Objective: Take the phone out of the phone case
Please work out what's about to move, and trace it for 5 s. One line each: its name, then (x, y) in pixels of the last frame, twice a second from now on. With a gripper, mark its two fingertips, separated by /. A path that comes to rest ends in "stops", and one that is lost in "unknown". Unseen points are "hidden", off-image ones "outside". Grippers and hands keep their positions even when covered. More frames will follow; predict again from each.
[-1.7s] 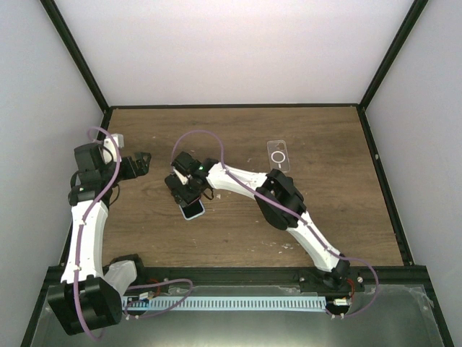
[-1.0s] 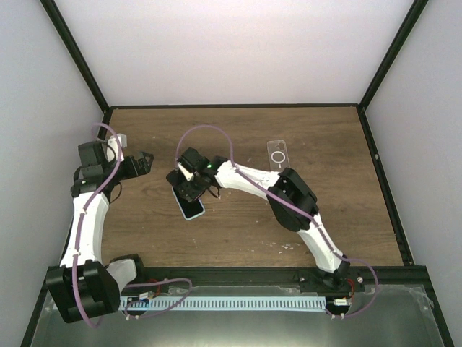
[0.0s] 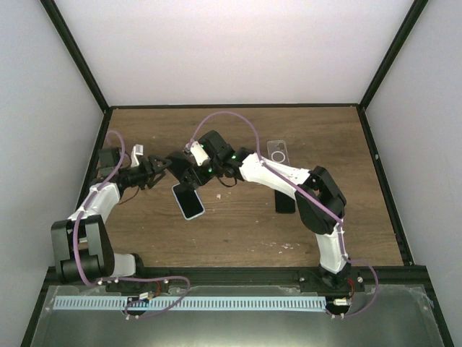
pink phone: (181, 168) (181, 165) (184, 162) (202, 166) (214, 174) (215, 176) (226, 160) (230, 158) (230, 158) stops
black phone case: (181, 168) (181, 165) (184, 162) (202, 166) (214, 174) (215, 176) (226, 160) (230, 158) (230, 158) stops
robot's left gripper: (165, 172)/(171, 162) (171, 161)/(172, 159) (174, 149)/(174, 149) (196, 149)/(196, 151) (209, 161)/(208, 163) (212, 163)/(212, 165) (202, 157)/(203, 169) (208, 176)/(208, 184) (211, 177)/(211, 183) (211, 175)/(212, 179) (210, 173)/(212, 177)
robot's right gripper: (181, 181)/(195, 171) (180, 180)/(194, 169) (207, 149)/(223, 130) (224, 159)/(228, 137) (224, 164)/(224, 151) (220, 165)/(219, 163) (232, 148)/(231, 147) (238, 143)/(237, 143) stops

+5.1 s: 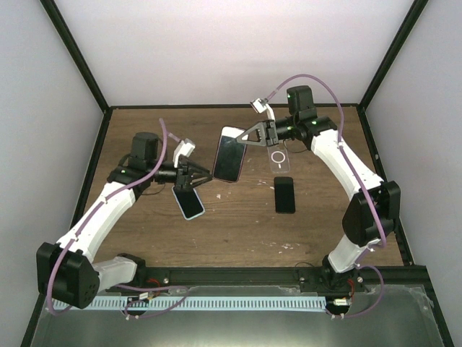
pink phone: (230, 154) (230, 158) (230, 157) (230, 157) (229, 157) (229, 158) (225, 162) (224, 163) (211, 151) (206, 148) (205, 148)
black phone case: (230, 154) (230, 158) (230, 157) (230, 157) (229, 157) (228, 158) (224, 162) (223, 163) (210, 153) (207, 152) (205, 152)
robot's left gripper: (209, 173)/(212, 178) (201, 178)/(205, 184) (208, 178)/(209, 187) (210, 172)/(212, 179) (210, 171)/(212, 174) (218, 168)/(219, 171) (223, 162)/(223, 163) (222, 165)/(222, 165) (207, 153)/(207, 152) stops
robot's right gripper: (237, 140)/(237, 140) (239, 142)/(238, 142) (239, 142)/(238, 142) (238, 142)/(237, 142) (236, 141)/(235, 141) (235, 145)/(235, 145) (231, 149)/(230, 149) (229, 148)/(227, 149) (235, 142)/(236, 138) (225, 157)/(232, 139) (213, 170)/(217, 154)

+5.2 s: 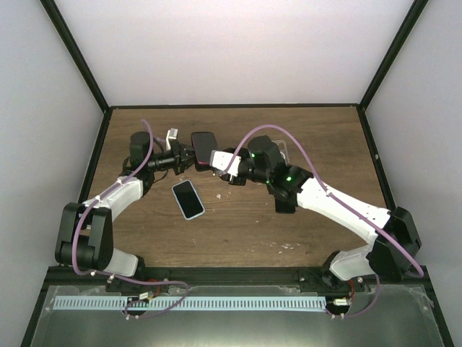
pink phone: (205, 148) (204, 148) (204, 146) (205, 145) (200, 137) (213, 123) (231, 111) (247, 100) (251, 99) stops
black phone case: (205, 152) (204, 152) (204, 151) (205, 153) (199, 152) (199, 153) (221, 153) (248, 151) (249, 153) (249, 157) (248, 158)
robot's left gripper: (204, 153)/(204, 151) (204, 153)/(204, 151) (203, 152)/(203, 150) (203, 153)/(203, 152) (196, 151)/(197, 150) (195, 155)/(195, 154) (216, 160)/(217, 160) (242, 154)/(242, 153) (248, 155)/(249, 154) (244, 159)/(247, 157) (235, 158)/(247, 152)
robot's right gripper: (213, 168)/(216, 153) (214, 166)/(216, 154) (213, 158)/(215, 150) (211, 154)/(211, 152) (211, 148)/(212, 146) (224, 132)/(225, 130) (245, 118)/(246, 116) (262, 110)/(263, 108) (266, 109)/(267, 107) stops

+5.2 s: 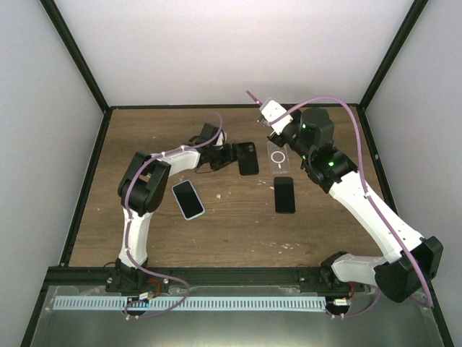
pink phone: (255, 98) (245, 108) (222, 122) (207, 128) (203, 132) (200, 135) (206, 158) (225, 180) (242, 192) (251, 192) (253, 193)
robot's left gripper: (227, 163)/(243, 155) (200, 132)/(212, 121) (187, 130)/(190, 117) (191, 137)/(192, 127) (197, 136)/(198, 132) (196, 136)/(196, 135) (198, 153)/(198, 152) (219, 181)/(219, 180) (236, 191)/(237, 190) (247, 193)/(248, 192) (246, 196)/(252, 191)
robot's right gripper: (268, 109)/(269, 107) (258, 112)/(259, 111) (230, 133)/(230, 131) (216, 139)/(216, 138) (209, 144)/(209, 143) (212, 154)/(213, 138) (236, 156)/(243, 127) (245, 157)/(257, 128) (250, 154)/(265, 126) stops

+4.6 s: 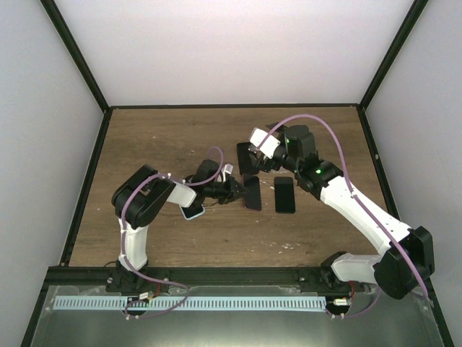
phone in light blue case: (188, 200) (188, 200) (188, 200) (188, 200) (188, 200) (190, 200) (193, 200) (195, 199) (195, 196) (194, 181) (197, 171)
robot's left gripper: (247, 192)/(248, 191) (246, 196)/(253, 190) (237, 195)/(253, 187) (219, 187)/(239, 181) (175, 197)/(198, 189) (170, 204)/(194, 196) (183, 197)/(207, 194) (185, 196)/(208, 197) (185, 195)/(205, 195) (183, 174)/(204, 174) (188, 161)/(209, 165)
robot's right gripper: (252, 154)/(268, 126) (252, 155)/(268, 128) (252, 156)/(268, 128) (250, 156)/(266, 129) (247, 157)/(263, 130) (248, 156)/(264, 129) (250, 154)/(267, 128) (252, 152)/(269, 127) (246, 148)/(265, 124) (231, 140)/(252, 126) (217, 143)/(231, 141)

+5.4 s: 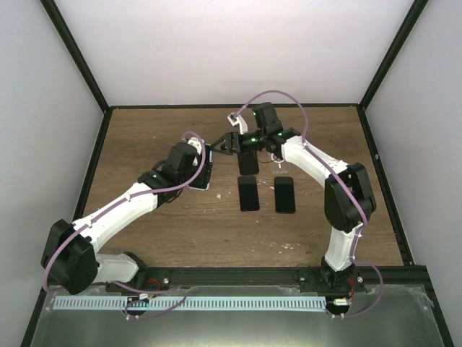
phone in light blue case: (201, 167) (206, 164) (214, 155) (219, 147) (225, 151) (226, 152) (227, 153) (227, 154) stops
robot's left gripper: (191, 159)/(211, 165) (196, 156)/(216, 163) (198, 154)/(223, 166) (191, 156)/(211, 167) (194, 168)/(203, 175) (201, 172)/(206, 179) (204, 172)/(209, 178) (206, 169)/(210, 177) (203, 167)/(209, 173) (200, 174)/(205, 184) (208, 174)/(213, 185)
robot's right gripper: (211, 149)/(221, 149) (208, 152)/(211, 152) (216, 145)/(217, 145) (227, 132)/(228, 132) (233, 137)/(232, 136) (234, 138)/(233, 137) stops

